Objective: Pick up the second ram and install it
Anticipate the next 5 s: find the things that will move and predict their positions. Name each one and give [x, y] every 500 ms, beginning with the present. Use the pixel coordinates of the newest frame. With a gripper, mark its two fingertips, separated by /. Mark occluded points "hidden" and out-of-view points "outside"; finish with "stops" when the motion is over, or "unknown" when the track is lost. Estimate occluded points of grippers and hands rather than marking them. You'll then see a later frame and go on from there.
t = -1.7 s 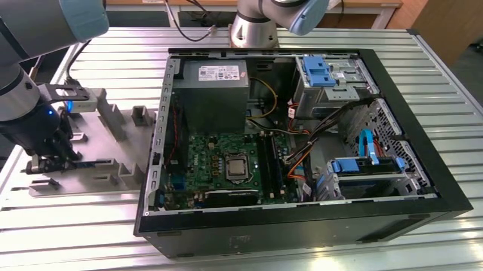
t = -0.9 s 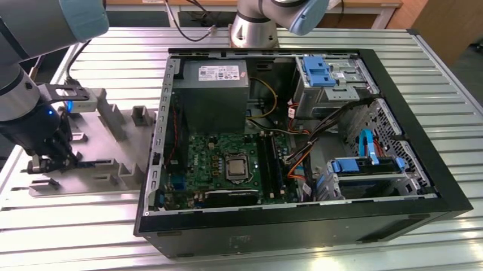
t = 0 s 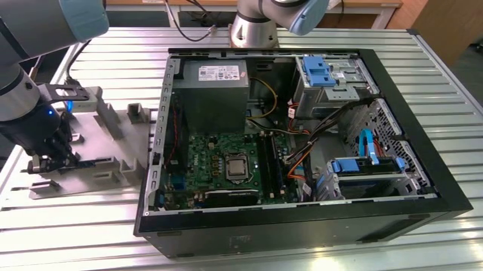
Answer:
blue RAM stick: [68, 166] [68, 166] [68, 166] [67, 166] [65, 161] [63, 155] [60, 150] [58, 145] [51, 138] [42, 130] [35, 121]
gripper: [73, 174]/[73, 175] [73, 174]/[73, 175] [74, 174]/[74, 175] [74, 174]/[74, 175] [71, 171]/[71, 172] [67, 167]/[67, 168] [61, 161]/[61, 162] [55, 155]/[54, 156] [48, 148]/[47, 149] [40, 140]/[40, 141] [32, 132]/[31, 133]

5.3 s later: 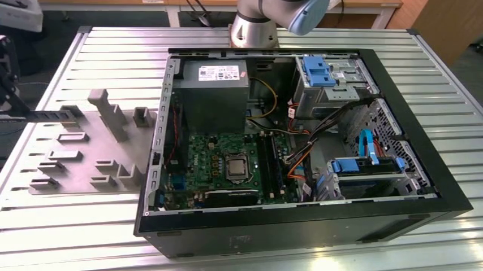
blue RAM stick: [31, 116] [23, 107] [16, 99] [16, 99] [21, 99] [34, 99] [47, 98] [62, 98] [78, 98] [94, 97] [110, 97]
gripper: [26, 126]/[26, 127] [17, 117]/[16, 118] [9, 110]/[9, 111] [9, 109]/[9, 110] [15, 109]/[14, 110] [27, 109]/[26, 110] [42, 108]/[41, 109] [59, 108]/[58, 109] [75, 107]/[75, 108] [92, 107]/[91, 108] [108, 107]/[108, 107]

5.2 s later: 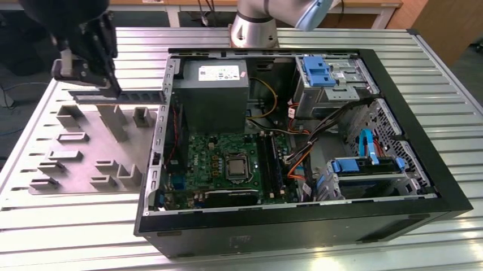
blue RAM stick: [117, 97] [133, 97] [149, 97] [166, 96] [183, 96] [199, 95] [212, 95] [227, 95] [233, 96] [233, 98] [234, 102]
gripper: [114, 106]/[114, 107] [131, 106]/[130, 107] [146, 105]/[146, 106] [162, 105]/[162, 106] [179, 105]/[178, 105] [194, 104]/[194, 105] [209, 104]/[209, 105] [224, 103]/[224, 104] [231, 103]/[231, 104] [231, 106]/[231, 107] [231, 110]/[231, 111]

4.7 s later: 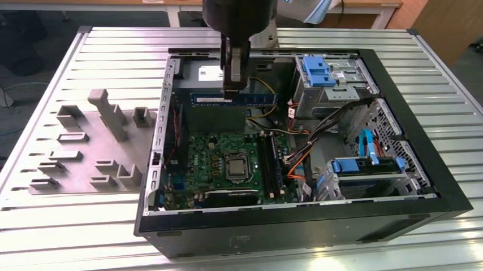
blue RAM stick: [233, 99] [235, 103] [236, 108] [236, 111] [237, 116] [238, 121] [238, 124] [238, 127] [238, 131] stops
gripper: [231, 107]/[231, 108] [232, 111]/[232, 112] [234, 115]/[234, 116] [235, 119]/[235, 120] [235, 124]/[235, 125] [235, 129]/[235, 130] [236, 134]/[236, 135] [236, 139]/[236, 140] stops

